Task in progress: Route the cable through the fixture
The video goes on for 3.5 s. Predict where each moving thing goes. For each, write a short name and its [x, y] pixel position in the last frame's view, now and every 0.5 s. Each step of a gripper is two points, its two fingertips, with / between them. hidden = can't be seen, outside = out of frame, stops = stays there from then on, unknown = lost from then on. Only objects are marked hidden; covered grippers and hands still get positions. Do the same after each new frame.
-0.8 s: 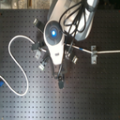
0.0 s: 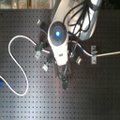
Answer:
robot's right gripper: [59, 46]/[59, 45] [61, 44]/[61, 43] [63, 44]/[63, 43] [61, 44]/[62, 43] [59, 45]/[60, 44] [59, 44]/[60, 43] [65, 42]/[66, 41] [63, 41]/[64, 41]

